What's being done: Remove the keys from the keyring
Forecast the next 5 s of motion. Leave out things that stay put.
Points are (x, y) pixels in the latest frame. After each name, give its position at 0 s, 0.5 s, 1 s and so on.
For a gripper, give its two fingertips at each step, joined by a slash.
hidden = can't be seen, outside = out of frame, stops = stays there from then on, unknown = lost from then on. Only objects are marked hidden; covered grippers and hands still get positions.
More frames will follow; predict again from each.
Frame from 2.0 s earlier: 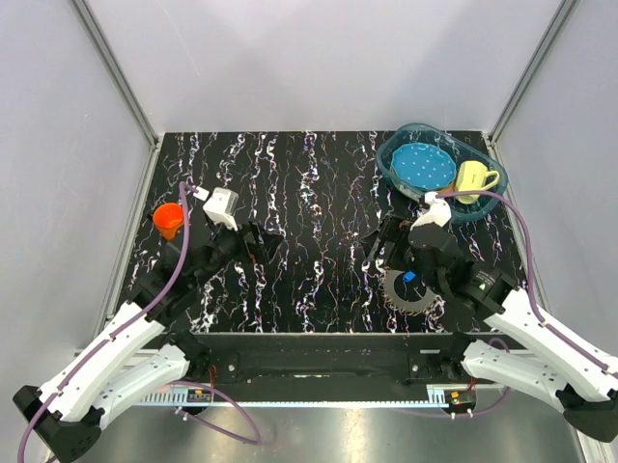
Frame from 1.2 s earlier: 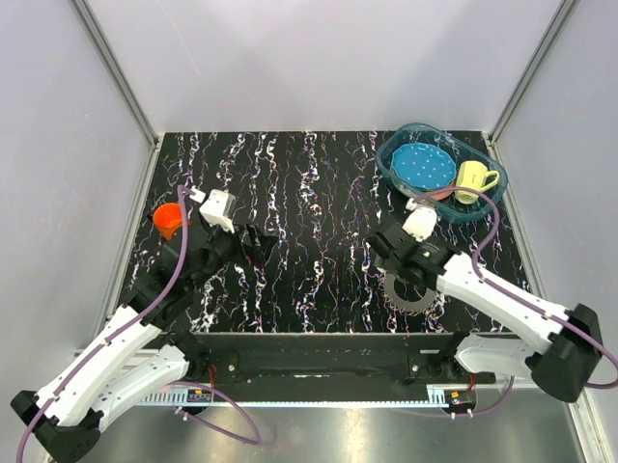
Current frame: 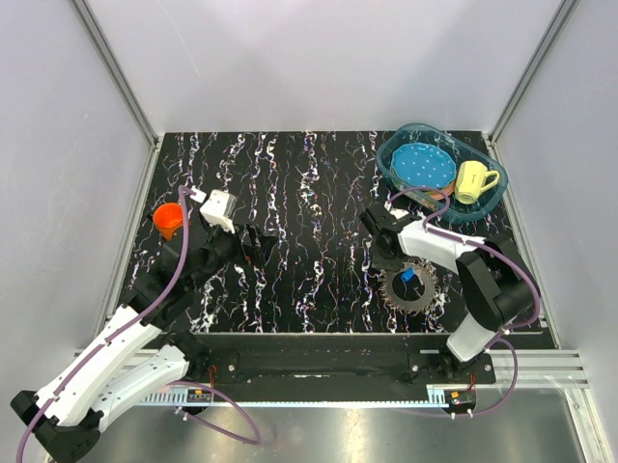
metal disc with keyrings: (408, 287) (385, 277) (357, 272) (345, 272) (342, 270) (343, 275) (344, 279) (340, 281) (334, 286) stops
blue-headed key: (408, 275) (395, 269) hidden hidden (333, 263) (333, 269) (333, 274) (329, 276) (324, 280) stops
left gripper: (278, 238)/(263, 266) (278, 239)/(265, 264) (287, 248)/(278, 265) (307, 257)/(300, 267) (321, 259)/(316, 266) (324, 269)/(321, 274) (325, 272)/(323, 276) (322, 273)/(320, 277) (318, 276)/(316, 280) stops
right gripper: (376, 263)/(395, 269) (366, 266)/(377, 269) (341, 272)/(350, 277) (333, 274)/(341, 281) (332, 270)/(341, 280) (331, 268)/(341, 280) (340, 264)/(352, 281) (339, 268)/(348, 281) (328, 273)/(332, 280) (325, 271)/(328, 277) (322, 268)/(326, 275)

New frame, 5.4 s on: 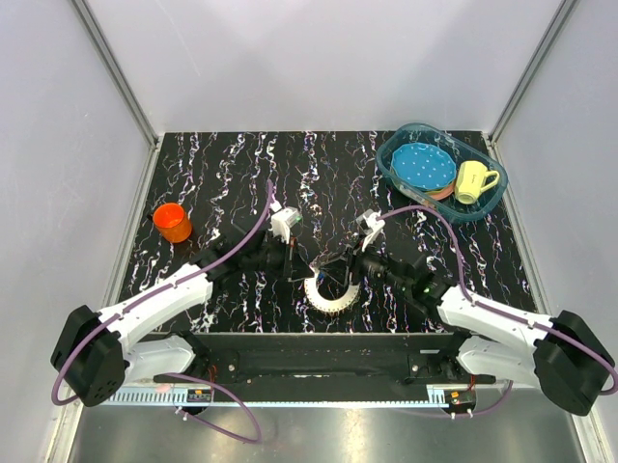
metal disc with keyrings: (332, 284) (332, 282) (332, 281) (332, 281) (333, 283) (334, 281) (333, 279) (330, 284) (322, 265) (314, 241) (319, 260)
blue-headed key: (322, 276) (321, 276) (321, 276) (320, 274) (320, 277) (320, 274) (320, 273) (322, 265) (323, 249) (323, 232) (323, 238)
left gripper: (315, 273)/(313, 277) (315, 272)/(313, 276) (315, 271)/(313, 275) (315, 272)/(313, 276) (316, 275)/(314, 279) (316, 274)/(314, 278) (315, 272)/(313, 276) (313, 272)/(311, 276) (309, 270)/(307, 274) (304, 264)/(302, 269) (293, 251)/(296, 260)
right gripper: (321, 266)/(324, 273) (320, 265)/(324, 273) (321, 265)/(324, 272) (325, 268)/(327, 274) (324, 275)/(325, 281) (323, 275)/(323, 280) (320, 272)/(321, 277) (325, 263)/(325, 267) (326, 247)/(326, 251) (325, 230)/(325, 234) (325, 236)/(325, 240)

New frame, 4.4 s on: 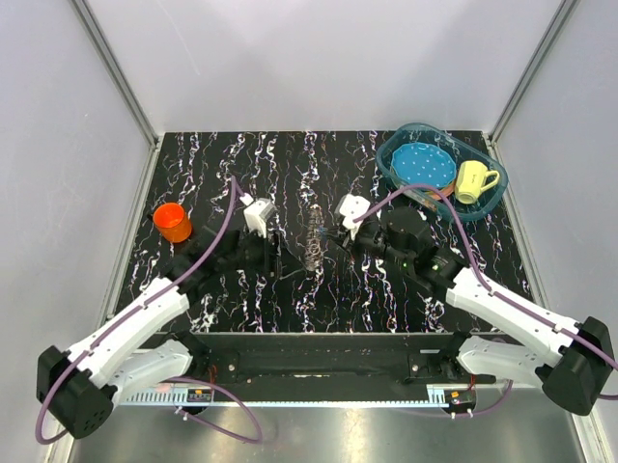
metal disc with keyrings: (314, 238) (318, 258) (327, 270) (329, 268) (329, 270) (329, 274) (327, 273) (325, 271) (322, 267) (323, 279) (325, 281)
blue-headed key: (323, 231) (323, 237) (322, 242) (323, 242) (324, 243) (327, 244) (328, 248) (329, 252) stops
left gripper: (305, 265)/(303, 270) (293, 251)/(296, 260) (301, 252)/(301, 263) (310, 249)/(310, 260) (317, 247)/(317, 257) (323, 247)/(323, 254) (323, 249)/(323, 254) (323, 250)/(323, 253) (323, 247)/(323, 251) (322, 255)/(322, 258) (320, 258)/(319, 265)
right gripper: (324, 230)/(324, 233) (325, 235)/(325, 239) (324, 241)/(324, 245) (325, 241)/(325, 246) (327, 242)/(327, 246) (329, 243)/(329, 248) (330, 246)/(330, 251) (331, 250)/(331, 254) stops

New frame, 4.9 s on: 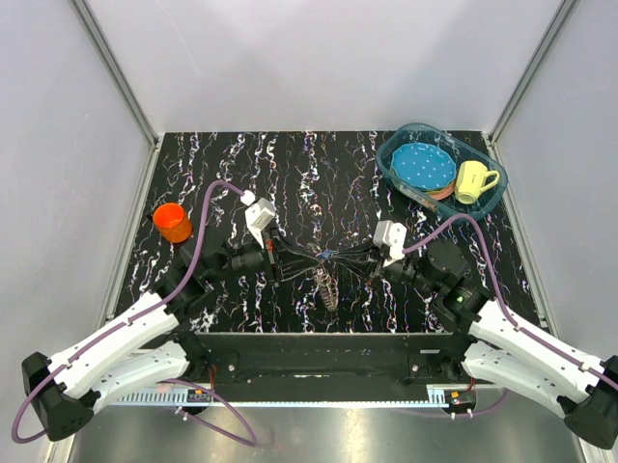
metal disc with keyrings: (325, 281) (325, 283) (323, 287) (322, 286) (320, 285) (320, 286) (321, 287) (325, 293) (329, 298) (332, 299) (335, 303)
blue-headed key: (326, 255) (328, 258) (328, 263) (328, 265) (325, 266) (322, 265) (322, 265) (326, 270) (331, 274) (336, 274) (340, 278)
left gripper: (320, 257)/(320, 264) (320, 262)/(319, 269) (320, 267)/(319, 271) (319, 269)/(319, 273) (318, 269)/(318, 273) (317, 268)/(317, 272) (318, 268)/(318, 272) (322, 275)/(322, 279) (327, 280)/(327, 284) (331, 281)/(331, 285) (334, 287)/(334, 292)
right gripper: (329, 253)/(329, 258) (331, 256)/(331, 261) (331, 261)/(331, 266) (331, 263)/(331, 268) (328, 264)/(328, 269) (325, 263)/(325, 268) (325, 263)/(325, 268) (329, 268)/(329, 272) (333, 272)/(333, 276) (337, 271)/(337, 275) (336, 260)/(336, 269)

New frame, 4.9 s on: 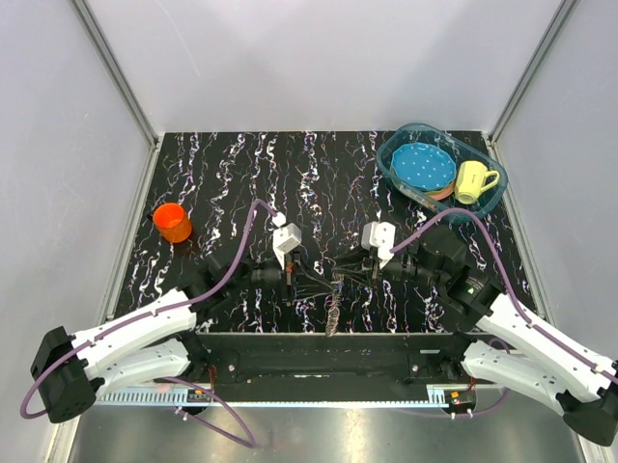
metal disc with keyrings: (335, 303) (335, 307) (336, 306) (337, 303) (341, 302) (342, 303) (345, 303) (347, 309) (350, 306) (348, 296) (346, 297)
blue-headed key: (340, 276) (341, 292) (342, 292) (343, 287) (347, 279) (348, 275) (346, 273) hidden hidden hidden hidden
left gripper: (334, 287)/(334, 291) (336, 290)/(336, 294) (337, 289)/(337, 294) (338, 287)/(338, 292) (340, 284)/(340, 289) (341, 286)/(341, 290) (344, 288)/(344, 292) (350, 291)/(349, 295) (352, 288)/(351, 292) (349, 279)/(348, 283) (348, 276)/(347, 280)
right gripper: (335, 260)/(335, 270) (348, 253)/(346, 264) (349, 261)/(346, 277) (346, 275)/(341, 296) (345, 280)/(343, 290) (346, 280)/(345, 285) (345, 276)/(344, 280) (335, 260)/(336, 268) (344, 241)/(341, 251) (360, 246)/(356, 254) (354, 263)/(353, 269)

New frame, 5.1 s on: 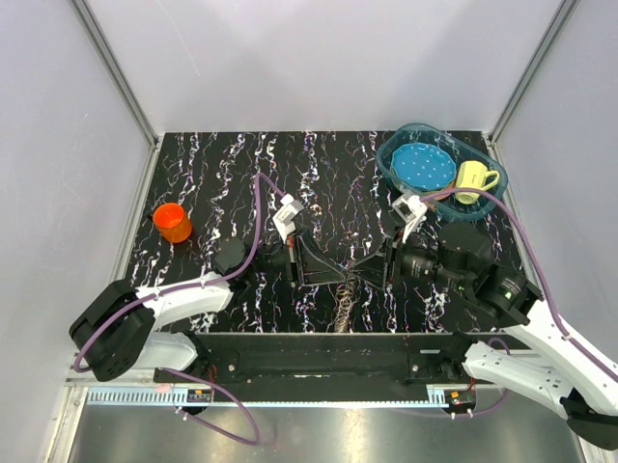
left gripper: (348, 276)/(347, 280) (347, 275)/(346, 279) (346, 274)/(345, 279) (319, 238)/(324, 258) (321, 256)/(320, 283) (328, 260)/(327, 289) (331, 266)/(328, 289) (333, 270)/(329, 289) (333, 272)/(329, 290) (331, 273)/(329, 282) (329, 271)/(328, 276)
right gripper: (351, 266)/(351, 271) (351, 269)/(350, 274) (349, 269)/(348, 274) (348, 275)/(348, 280) (344, 279)/(344, 283) (339, 279)/(339, 284) (337, 279)/(337, 284) (336, 279)/(336, 284) (337, 278)/(337, 283) (335, 275)/(336, 280) (336, 268)/(337, 273)

